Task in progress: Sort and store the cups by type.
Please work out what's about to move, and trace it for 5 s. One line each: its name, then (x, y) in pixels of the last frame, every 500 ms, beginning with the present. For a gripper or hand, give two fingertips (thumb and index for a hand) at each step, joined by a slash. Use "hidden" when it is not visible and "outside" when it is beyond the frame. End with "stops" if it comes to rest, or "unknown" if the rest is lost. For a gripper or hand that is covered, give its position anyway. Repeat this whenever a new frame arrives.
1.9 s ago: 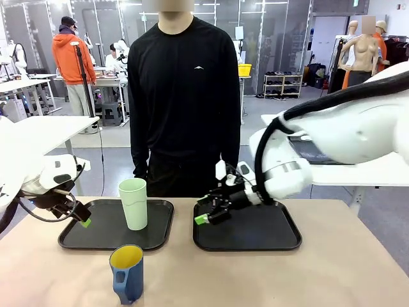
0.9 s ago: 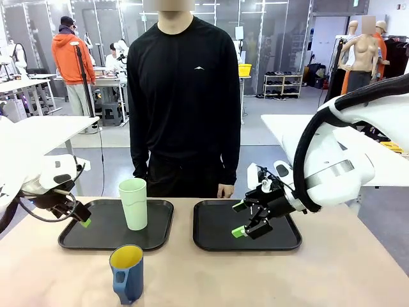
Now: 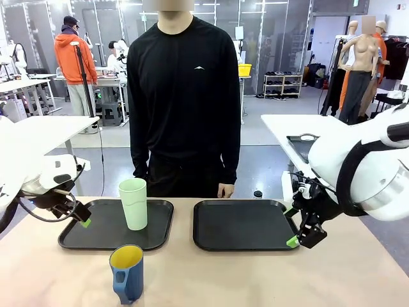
hand on the left: outside outside outside (144, 159)/(139, 163) (144, 158)/(133, 176) (144, 157)/(129, 184) (145, 158)/(132, 185) (146, 159)/(134, 185) (147, 161)/(133, 187) stops
hand on the right: (219, 196)/(226, 197) (219, 196)/(226, 197) (219, 196)/(226, 197) (220, 196)/(226, 197) (219, 194)/(224, 195) (218, 192)/(222, 193) (216, 192)/(219, 193) (213, 191)/(217, 193) (217, 193)/(221, 195) (218, 194)/(223, 195) (219, 194)/(224, 196)
robot's left gripper: (87, 223)/(63, 214) (87, 223)/(63, 214) (87, 223)/(63, 214) (87, 223)/(63, 214) (87, 223)/(63, 214) (87, 223)/(63, 214) (87, 223)/(63, 214) (87, 223)/(63, 214) (87, 223)/(63, 214) (88, 221)/(68, 209) (73, 231)/(60, 215)

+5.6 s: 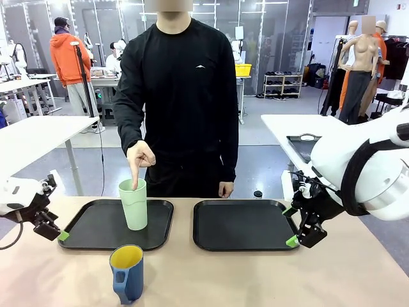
hand on the left: (149, 164)/(134, 190) (150, 166)/(135, 192) (151, 168)/(135, 194) (151, 168)/(135, 195) (150, 170)/(133, 196) (150, 170)/(133, 197) (150, 171)/(133, 198) (150, 171)/(133, 198) stops
robot's left gripper: (65, 236)/(56, 218) (56, 239)/(49, 219) (28, 256)/(31, 232) (20, 267)/(28, 241) (27, 270)/(36, 245) (17, 282)/(28, 255) (27, 289)/(44, 258) (49, 284)/(67, 254) (53, 284)/(70, 254) (77, 287)/(93, 258) (93, 288)/(107, 258)

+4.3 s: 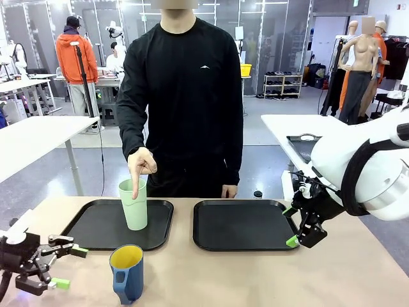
blue mug with yellow interior: (127, 274) (127, 274) (127, 274) (128, 274) (129, 274) (129, 274) (130, 274) (133, 272) (144, 259) (156, 246) (161, 244)
hand on the left: (151, 171)/(134, 199) (152, 170)/(136, 198) (153, 171)/(137, 198) (153, 172)/(138, 199) (154, 172)/(139, 199) (155, 173)/(139, 200) (155, 173)/(139, 200) (162, 153)/(152, 165) outside outside outside
robot's left gripper: (69, 285)/(86, 255) (87, 289)/(101, 260) (101, 288)/(115, 257) (110, 292)/(123, 262) (119, 290)/(131, 260) (128, 290)/(139, 261) (137, 287)/(145, 266) (143, 281)/(147, 270) (150, 273)/(155, 251) (171, 255)/(174, 237) (168, 256)/(171, 238)

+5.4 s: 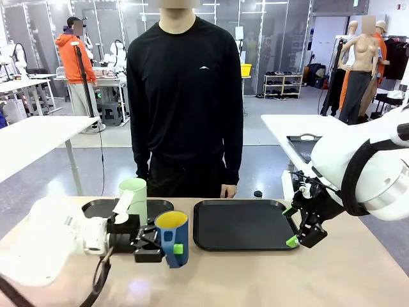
blue mug with yellow interior: (173, 238) (185, 227) (198, 216) (204, 211) (201, 213) (199, 207) (202, 219) (204, 232) (203, 229) (202, 227) (201, 224)
robot's left gripper: (183, 250)/(185, 232) (212, 230)/(210, 214) (218, 225)/(215, 208) (216, 221)/(213, 205) (212, 223)/(209, 207) (209, 215)/(205, 200) (210, 213)/(207, 197) (214, 244)/(213, 226) (213, 248)/(212, 230) (204, 209)/(200, 190) (210, 248)/(207, 222)

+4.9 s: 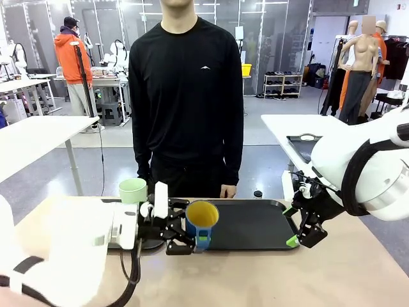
blue mug with yellow interior: (201, 224) (200, 222) (199, 220) (198, 217) (198, 213) (180, 218) (140, 213) (96, 204) (76, 227) (70, 237) (54, 241)
robot's left gripper: (209, 240)/(207, 216) (209, 255)/(207, 230) (210, 239)/(205, 219) (208, 231)/(204, 212) (208, 220)/(202, 205) (199, 236)/(195, 216) (149, 213)/(144, 196) (104, 217)/(101, 200) (78, 245)/(79, 226) (74, 252)/(77, 233) (56, 256)/(60, 236)

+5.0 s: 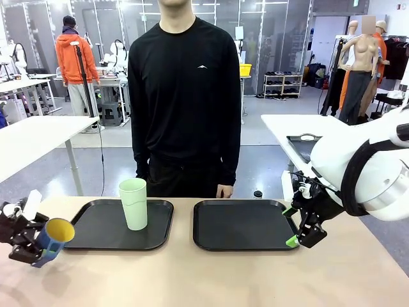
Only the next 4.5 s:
blue mug with yellow interior: (54, 241) (58, 232) (86, 221) (104, 225) (104, 214) (102, 224) (79, 222) (57, 220) (35, 217) (29, 260)
robot's left gripper: (56, 256)/(60, 236) (55, 253)/(64, 234) (94, 236)/(101, 222) (110, 236)/(115, 222) (112, 223)/(114, 212) (108, 235)/(107, 223) (106, 236)/(105, 223) (67, 218)/(61, 207) (41, 227)/(36, 214) (27, 284)/(33, 267)

